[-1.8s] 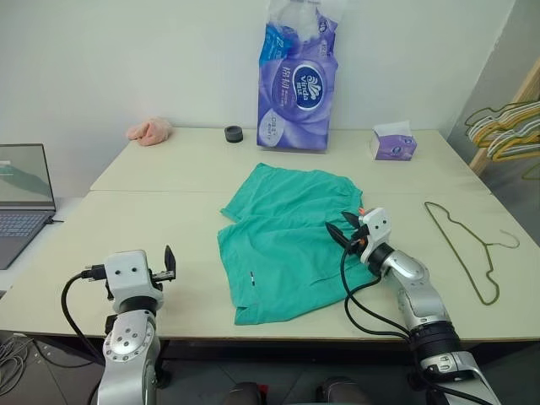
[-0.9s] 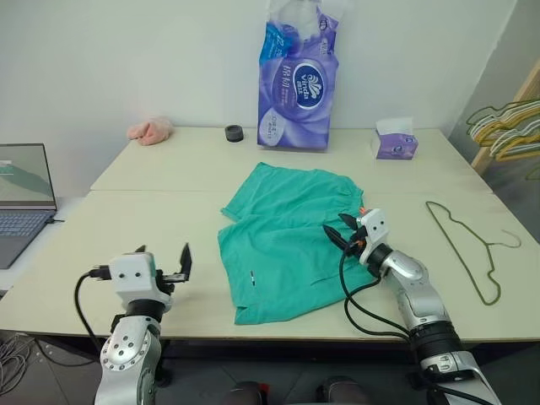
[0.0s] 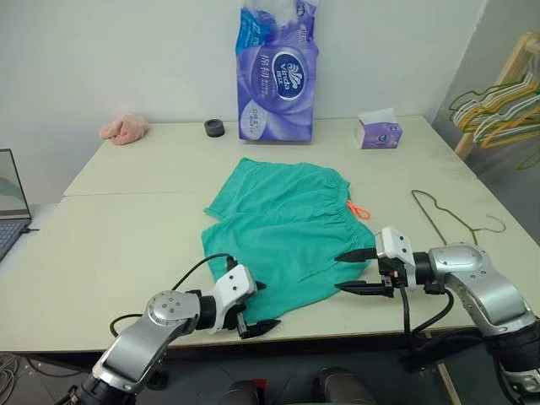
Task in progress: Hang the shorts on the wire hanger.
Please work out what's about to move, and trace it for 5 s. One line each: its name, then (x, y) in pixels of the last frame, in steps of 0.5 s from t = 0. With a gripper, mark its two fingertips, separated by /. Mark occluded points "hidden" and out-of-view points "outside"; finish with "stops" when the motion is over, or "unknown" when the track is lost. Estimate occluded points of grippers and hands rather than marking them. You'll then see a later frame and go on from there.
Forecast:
teal shorts: (283, 237) (279, 233) (276, 229) (272, 224) (269, 224) (285, 285) (287, 289) (284, 289) (281, 289) stops
green wire hanger: (460, 234) (456, 232) (454, 231) (453, 230) (451, 229) (450, 226) (451, 225) (444, 222) (436, 218) (429, 215) (423, 215)
left gripper: (267, 286)/(281, 321) (256, 291)/(263, 300) (248, 286)/(254, 293) (240, 282)/(246, 286) (242, 286)/(248, 290) (238, 372)/(246, 384) (249, 366)/(249, 389) (263, 313)/(268, 341) (278, 260)/(287, 294) (289, 217)/(301, 256) (287, 216)/(299, 255)
right gripper: (334, 259)/(334, 286) (348, 240)/(347, 265) (340, 240)/(341, 259) (333, 240)/(336, 253) (341, 242)/(343, 247) (375, 319)/(377, 326) (370, 321)/(380, 344) (392, 286)/(401, 305) (415, 250)/(422, 266) (431, 220)/(436, 231) (428, 224)/(429, 227)

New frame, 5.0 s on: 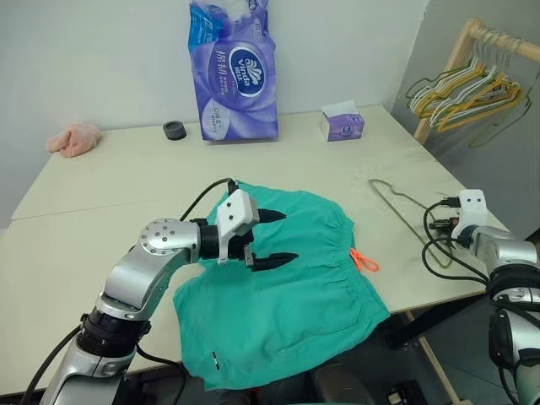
green wire hanger: (423, 215) (377, 185) (329, 188) (280, 191) (280, 192) (280, 191) (289, 214) (292, 224) (296, 232) (312, 230) (371, 230)
left gripper: (287, 216)/(299, 255) (222, 181)/(246, 202) (229, 203)/(249, 224) (237, 225)/(251, 246) (243, 238)/(250, 248) (246, 246)/(250, 251) (245, 254)/(249, 259) (245, 257)/(248, 262) (247, 255)/(250, 265) (239, 231)/(248, 246) (237, 229)/(247, 246)
right gripper: (428, 224)/(429, 227) (396, 175)/(398, 180) (348, 176)/(350, 180) (300, 176)/(301, 180) (299, 177)/(300, 182) (301, 184)/(302, 203) (327, 192)/(328, 230) (329, 211)/(329, 241) (328, 229)/(329, 243) (342, 242)/(343, 245) (388, 265)/(389, 268)

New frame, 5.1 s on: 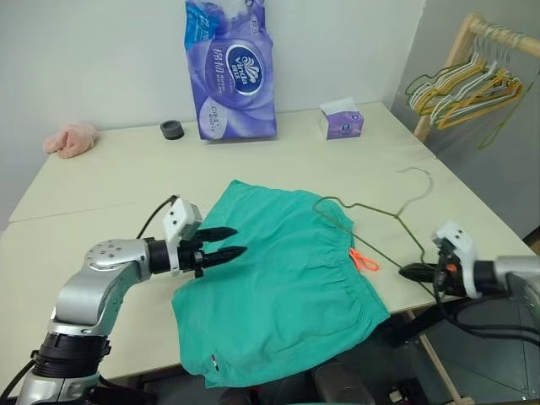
teal shorts: (278, 287) (261, 291) (261, 291) (261, 291) (263, 290) (261, 289) (252, 287) (248, 289) (247, 296) stops
green wire hanger: (385, 230) (413, 266) (410, 258) (402, 259) (382, 255) (356, 236) (328, 210) (303, 209) (284, 232) (283, 236) (285, 237)
left gripper: (238, 231)/(247, 248) (251, 230)/(257, 250) (250, 233)/(257, 252) (250, 235)/(258, 254) (250, 232)/(258, 251) (244, 223)/(253, 242) (228, 182)/(246, 204) (223, 159)/(241, 188) (235, 185)/(238, 223) (232, 195)/(232, 233) (225, 202)/(224, 240)
right gripper: (398, 270)/(399, 273) (419, 313)/(420, 316) (416, 305)/(417, 308) (410, 306)/(411, 309) (389, 302)/(390, 305) (360, 281)/(360, 283) (333, 255)/(334, 258) (320, 248)/(320, 251) (315, 256)/(316, 260) (318, 256)/(319, 261) (320, 256)/(321, 260)

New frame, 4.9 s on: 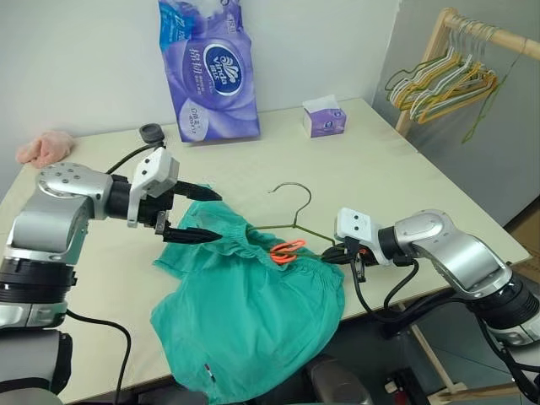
teal shorts: (246, 297) (246, 297) (244, 298) (244, 296) (244, 295) (242, 297) (240, 297) (255, 289) (280, 280) stops
green wire hanger: (285, 236) (283, 238) (280, 237) (283, 229) (281, 223) (276, 218) (273, 209) (275, 195) (276, 186) (270, 193) (267, 202)
left gripper: (223, 198)/(223, 236) (232, 217)/(229, 256) (238, 222)/(237, 256) (240, 244)/(243, 255) (238, 249)/(242, 254) (233, 247)/(237, 251) (232, 242)/(236, 245) (235, 235)/(239, 238) (235, 232)/(239, 236) (226, 238)/(230, 241) (222, 243)/(226, 246)
right gripper: (321, 256)/(321, 260) (318, 256)/(319, 261) (313, 256)/(314, 261) (317, 252)/(318, 256) (335, 237)/(343, 266) (345, 255)/(342, 291) (330, 268)/(326, 287) (329, 249)/(328, 254) (347, 214)/(346, 218) (344, 219)/(343, 224) (345, 222)/(344, 226)

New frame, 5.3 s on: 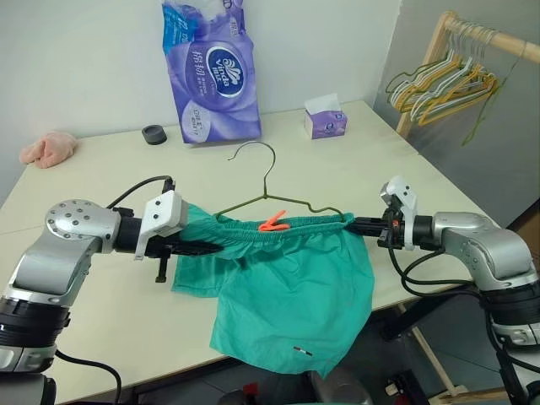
teal shorts: (281, 285) (281, 285) (281, 282) (280, 284) (279, 283) (278, 282) (280, 283) (288, 285) (293, 289) (298, 290) (299, 286)
green wire hanger: (266, 207) (261, 224) (267, 223) (270, 226) (273, 225) (276, 225) (285, 224) (296, 221) (301, 223) (311, 227) (314, 223)
left gripper: (219, 246)/(224, 249) (213, 250)/(217, 254) (220, 250)/(224, 253) (222, 249)/(227, 254) (223, 232)/(229, 244) (225, 215)/(232, 234) (216, 210)/(225, 236) (219, 211)/(224, 238) (215, 220)/(217, 236) (216, 226)/(220, 235) (218, 226)/(225, 234)
right gripper: (345, 224)/(344, 228) (334, 219)/(332, 227) (324, 213)/(319, 233) (333, 221)/(329, 246) (326, 227)/(322, 244) (318, 234)/(316, 243) (323, 239)/(321, 244) (333, 246)/(332, 251) (338, 251)/(337, 255) (347, 258)/(345, 262) (347, 257)/(346, 261)

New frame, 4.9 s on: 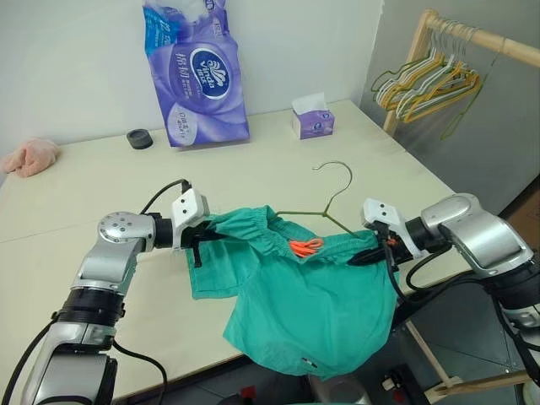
teal shorts: (300, 288) (294, 279) (341, 260) (456, 257) (489, 209) (504, 204) (510, 187) (515, 210) (511, 204) (508, 202) (516, 204)
green wire hanger: (314, 226) (316, 210) (395, 199) (511, 198) hidden hidden hidden hidden hidden hidden hidden
left gripper: (221, 230)/(227, 236) (205, 211)/(217, 227) (284, 219)/(291, 240) (355, 192)/(363, 215) (386, 167)/(395, 190) (388, 165)/(397, 188) (400, 163)/(410, 186) (407, 163)/(416, 186) (422, 160)/(431, 183) (453, 145)/(462, 170) (460, 147)/(468, 174)
right gripper: (348, 259)/(347, 263) (343, 249)/(342, 252) (391, 241)/(391, 245) (516, 263)/(517, 267) outside outside outside outside outside outside outside

